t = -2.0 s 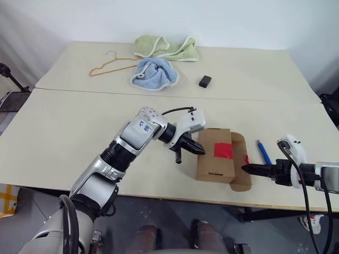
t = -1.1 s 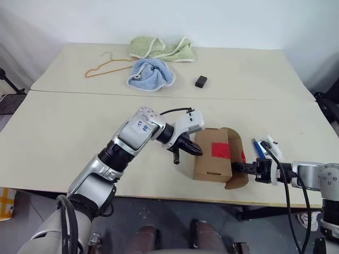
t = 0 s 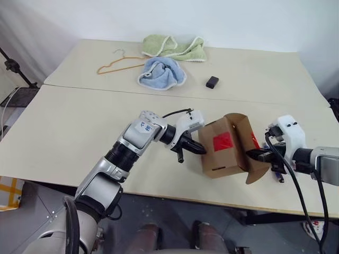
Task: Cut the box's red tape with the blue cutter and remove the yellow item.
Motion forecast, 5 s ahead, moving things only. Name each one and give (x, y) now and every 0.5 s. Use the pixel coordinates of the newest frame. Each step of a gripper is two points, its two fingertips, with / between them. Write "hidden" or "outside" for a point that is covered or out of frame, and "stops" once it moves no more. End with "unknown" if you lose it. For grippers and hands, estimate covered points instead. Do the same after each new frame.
cardboard box with red tape: (231, 148) (231, 145) (229, 146) (230, 146) (233, 147) (231, 146) (229, 148) (228, 151) (227, 155) (226, 155) (225, 158)
yellow and white plush capsule: hidden hidden hidden hidden hidden hidden hidden (213, 154) (226, 152) hidden hidden
left gripper: (206, 153)/(206, 151) (197, 158)/(197, 155) (201, 154)/(202, 152) (211, 156)/(211, 152) (210, 150)/(210, 147) (213, 141)/(214, 138) (209, 142)/(209, 139) (193, 150)/(193, 147) (188, 155)/(189, 153) (213, 128)/(214, 125) (214, 141)/(215, 138)
right gripper: (246, 153)/(247, 151) (249, 147)/(250, 144) (247, 146)/(248, 143) (247, 145)/(248, 143) (251, 147)/(252, 145) (247, 147)/(249, 145) (249, 148)/(250, 146) (253, 155)/(254, 152) (249, 162)/(250, 159) (246, 162)/(247, 160) (246, 164)/(247, 162)

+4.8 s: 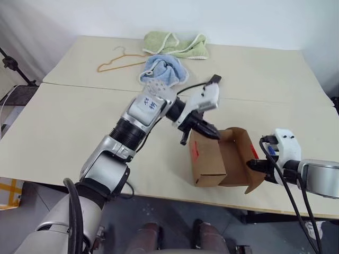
cardboard box with red tape: (226, 157) (225, 158) (222, 157) (224, 155) (224, 152) (225, 149) (227, 147) (226, 147) (223, 147) (224, 149) (226, 150)
yellow and white plush capsule: hidden hidden (202, 160) (205, 159) (221, 155) (224, 150) (216, 146) (211, 143) (203, 140) (223, 151) (215, 157)
left gripper: (219, 139)/(219, 136) (207, 144)/(208, 141) (192, 148)/(193, 145) (193, 147)/(194, 144) (187, 154)/(188, 152) (189, 156)/(190, 153) (217, 137)/(218, 133) (210, 141)/(211, 138) (195, 142)/(196, 139) (182, 152)/(183, 149) (194, 150)/(195, 147)
right gripper: (246, 164)/(247, 161) (245, 165)/(246, 162) (247, 164)/(248, 162) (249, 160)/(251, 158) (247, 161)/(249, 158) (245, 160)/(247, 158) (248, 156)/(250, 154) (249, 156)/(250, 153) (249, 156)/(250, 153) (246, 158)/(248, 156) (246, 157)/(248, 155)

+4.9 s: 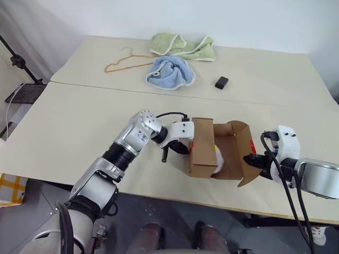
cardboard box with red tape: (223, 150) (236, 146) (237, 143) (238, 145) (238, 147) (235, 150) (235, 149) (239, 146) (243, 143) stops
yellow and white plush capsule: (212, 158) (227, 157) (224, 155) (218, 158) (217, 160) (213, 160) (210, 158) (210, 156) stops
left gripper: (188, 154)/(189, 151) (216, 135)/(217, 132) (224, 140)/(225, 137) (209, 150)/(210, 148) (200, 152)/(201, 149) (199, 152)/(200, 149) (198, 152)/(199, 149) (202, 148)/(204, 145) (207, 145)/(208, 142) (214, 148)/(218, 129) (207, 160)/(215, 139)
right gripper: (243, 158)/(245, 156) (259, 153)/(261, 150) (262, 149)/(263, 144) (267, 148)/(269, 141) (263, 150)/(265, 144) (249, 152)/(252, 149) (249, 155)/(252, 152) (269, 161)/(272, 155) (289, 166)/(291, 157) (295, 166)/(320, 159) (301, 158)/(333, 144)

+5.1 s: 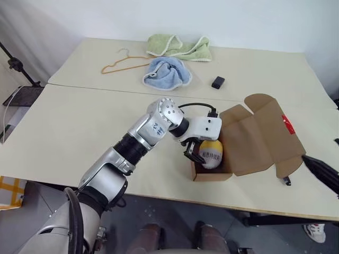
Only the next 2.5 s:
cardboard box with red tape: (243, 143) (244, 147) (245, 151) (244, 151) (243, 151) (240, 150)
yellow and white plush capsule: (210, 154) (219, 142) (227, 130) (186, 75) (128, 108) (123, 107)
left gripper: (204, 163)/(214, 142) (216, 147)/(220, 131) (227, 130)/(226, 120) (185, 77)/(183, 69) (132, 111)/(124, 100) (142, 110)/(128, 91)
right gripper: (302, 156)/(334, 140) (285, 156)/(315, 136) (268, 156)/(296, 132) (268, 144)/(292, 118) (275, 135)/(292, 109) (279, 130)/(295, 105)

